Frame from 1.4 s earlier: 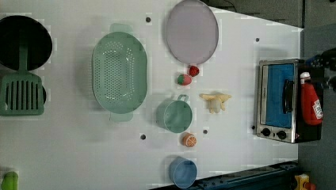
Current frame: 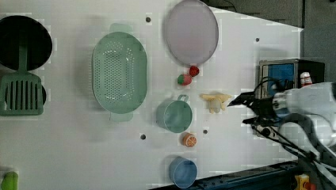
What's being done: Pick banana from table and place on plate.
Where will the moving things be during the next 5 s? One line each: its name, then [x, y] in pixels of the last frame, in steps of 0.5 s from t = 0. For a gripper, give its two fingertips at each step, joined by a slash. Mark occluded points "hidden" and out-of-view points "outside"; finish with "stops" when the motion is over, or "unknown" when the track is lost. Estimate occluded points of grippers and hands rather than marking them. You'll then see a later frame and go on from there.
peeled toy banana: [215, 102] [215, 102] [214, 103] [213, 105] [218, 102] [239, 108] [285, 80] [277, 60] [233, 49] [198, 40] [198, 39]
black robot gripper: [227, 106]/[242, 122] [221, 97]/[234, 112] [214, 99]/[225, 111] [207, 103]/[217, 110] [212, 101]/[222, 107] [234, 108]/[243, 113] [278, 79]/[286, 82] [270, 59]/[278, 62] [227, 48]/[237, 51] [193, 37]/[205, 43] [197, 28]/[211, 44]

